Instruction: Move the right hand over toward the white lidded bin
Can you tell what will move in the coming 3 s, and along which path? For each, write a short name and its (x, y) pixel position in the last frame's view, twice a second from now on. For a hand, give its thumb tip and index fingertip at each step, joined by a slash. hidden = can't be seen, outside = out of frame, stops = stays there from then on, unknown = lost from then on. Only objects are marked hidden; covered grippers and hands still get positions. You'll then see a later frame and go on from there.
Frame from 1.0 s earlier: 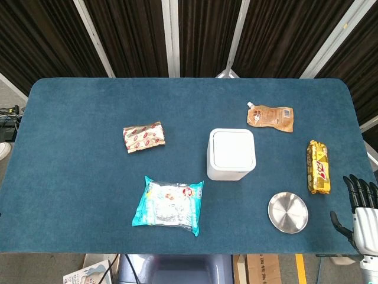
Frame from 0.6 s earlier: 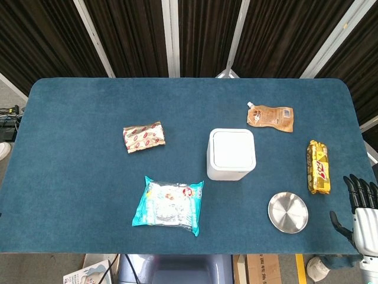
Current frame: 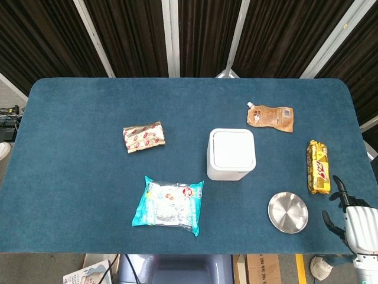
five-fingered robot hand: (324, 211)/(334, 176) (305, 191)/(291, 163) (275, 179)/(259, 156) (260, 176)/(245, 156) (255, 179)/(240, 160) (253, 180)/(238, 158) (252, 178)/(237, 153)

